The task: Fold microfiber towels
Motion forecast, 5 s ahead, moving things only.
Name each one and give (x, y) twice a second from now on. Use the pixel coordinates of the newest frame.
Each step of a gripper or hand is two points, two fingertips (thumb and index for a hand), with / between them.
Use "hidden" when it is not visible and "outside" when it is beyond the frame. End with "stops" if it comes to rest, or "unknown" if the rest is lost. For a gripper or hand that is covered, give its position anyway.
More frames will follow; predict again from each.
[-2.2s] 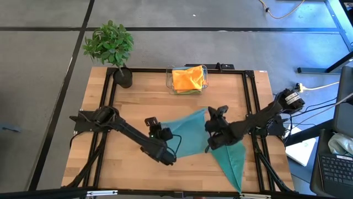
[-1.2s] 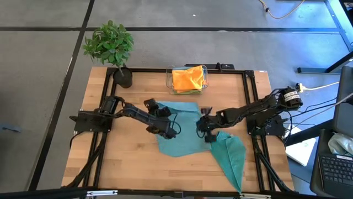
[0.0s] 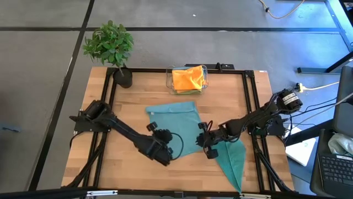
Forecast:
light blue microfiber towel: (176, 129) (176, 131) (170, 138) (161, 146) stops
robot's left gripper: (166, 132)/(167, 134) (170, 137)/(170, 138) (152, 144)/(152, 145) (153, 161)/(153, 162) (156, 166)/(156, 166) (157, 165)/(157, 165) (156, 167)/(156, 167) (157, 168)/(158, 168) (158, 168)/(158, 168) (165, 163)/(165, 163) (164, 178)/(164, 178)
robot's right gripper: (197, 144)/(196, 143) (197, 147)/(197, 146) (196, 154)/(196, 153) (194, 149)/(193, 147) (185, 133)/(184, 130) (179, 136)/(178, 128) (180, 126)/(180, 119) (183, 108)/(185, 102) (181, 130)/(180, 124) (198, 172)/(195, 166) (193, 174)/(190, 166)

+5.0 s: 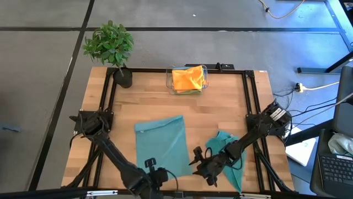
robot's left gripper: (164, 178)/(164, 178) (159, 182)/(159, 182) (156, 187)/(156, 191) (156, 182)/(157, 187) (155, 177)/(156, 183) (152, 167)/(153, 172) (142, 167)/(144, 172) (142, 176)/(144, 181) (150, 187)/(150, 189) (150, 184)/(150, 187) (148, 182)/(148, 188)
robot's right gripper: (193, 174)/(190, 166) (191, 175)/(188, 169) (190, 176)/(187, 170) (189, 174)/(187, 171) (189, 172)/(188, 172) (188, 172)/(188, 171) (189, 172)/(189, 171) (190, 173)/(190, 173) (194, 171)/(194, 171) stops

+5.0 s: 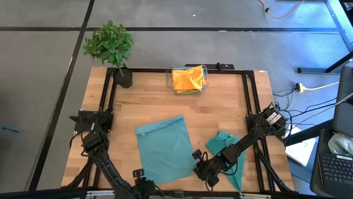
light blue microfiber towel: (166, 149) (166, 149) (165, 149) (166, 146) (168, 141) (172, 136) (170, 130) (166, 121) (164, 118) (161, 111) (158, 107)
robot's left gripper: (148, 182)/(148, 188) (148, 184)/(149, 185) (148, 183)/(148, 183) (149, 185)/(149, 185) (155, 167)/(155, 167) (163, 152)/(163, 152) (159, 138)/(159, 138) (151, 135)/(151, 135) (140, 134)/(140, 134) (134, 121)/(134, 121) (135, 111)/(135, 111)
robot's right gripper: (195, 171)/(194, 171) (195, 171)/(194, 171) (194, 169)/(194, 169) (199, 169)/(199, 168) (195, 140)/(195, 140) (197, 139)/(197, 139) (182, 113)/(182, 113) (176, 96)/(176, 95) (174, 93)/(174, 92) (170, 84)/(170, 84) (168, 81)/(168, 80)

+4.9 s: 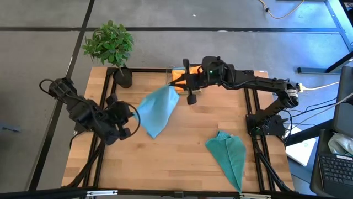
light blue microfiber towel: (158, 109) (160, 98) (166, 112) (177, 132) (184, 144) (184, 144) (184, 144) (184, 143) (184, 142) (180, 141) (173, 142)
robot's left gripper: (135, 114)/(135, 114) (133, 104)/(133, 104) (137, 131)/(137, 131) (149, 176)/(149, 176) (159, 177)/(159, 177) (189, 174)/(188, 175) (196, 177)/(194, 181) (197, 175)/(194, 179) (193, 168)/(190, 173) (180, 161)/(178, 165) (161, 165)/(159, 169)
robot's right gripper: (168, 85)/(168, 84) (172, 70)/(172, 69) (193, 104)/(193, 104) (217, 146)/(217, 146) (219, 155)/(219, 154) (219, 154)/(219, 154) (220, 153)/(220, 153) (221, 155)/(221, 155) (220, 154)/(220, 154) (218, 154)/(217, 154) (205, 157)/(205, 157)

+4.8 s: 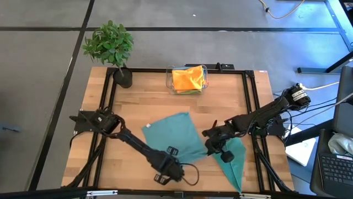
light blue microfiber towel: (174, 140) (170, 144) (171, 146) (171, 146) (171, 146) (171, 146) (170, 143) (169, 138) (169, 134) (169, 132) (169, 130)
robot's left gripper: (168, 164)/(166, 168) (161, 166)/(159, 171) (165, 177)/(164, 182) (163, 176)/(163, 181) (164, 178)/(164, 181) (160, 176)/(160, 176) (158, 169)/(158, 169) (158, 152)/(158, 152) (153, 139)/(153, 139) (148, 134)/(148, 134) (146, 128)/(146, 128)
robot's right gripper: (209, 156)/(208, 156) (205, 162)/(205, 161) (205, 164)/(204, 162) (205, 164)/(204, 163) (206, 164)/(205, 163) (206, 164)/(205, 162) (205, 161)/(204, 160) (193, 131)/(193, 129) (193, 125)/(192, 124) (192, 119)/(192, 117) (190, 115)/(190, 114)

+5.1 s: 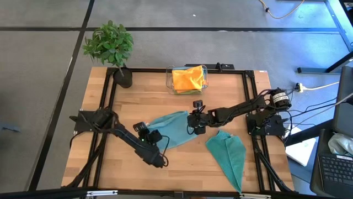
light blue microfiber towel: (169, 130) (168, 128) (167, 128) (167, 128) (166, 128) (166, 128) (166, 128) (166, 128) (166, 128) (170, 135) (177, 142)
passerby's hand: outside outside outside outside outside (6, 101)/(10, 98) (18, 102)/(20, 105) (34, 100)/(32, 106) (58, 67)/(58, 72) (80, 27)/(80, 31) outside
robot's left gripper: (146, 128)/(146, 128) (143, 122)/(143, 122) (147, 126)/(147, 126) (148, 132)/(149, 134) (145, 124)/(148, 128) (152, 144)/(153, 150) (151, 145)/(152, 152) (150, 146)/(152, 153) (148, 147)/(148, 147) (149, 146)/(149, 146) (154, 153)/(154, 153)
robot's right gripper: (190, 115)/(190, 114) (189, 116)/(189, 115) (191, 121)/(191, 119) (192, 141)/(192, 140) (197, 143)/(196, 142) (194, 140)/(192, 137) (190, 135)/(187, 129) (190, 131)/(188, 128) (190, 130)/(190, 130) (193, 130)/(192, 129) (199, 129)/(199, 128)

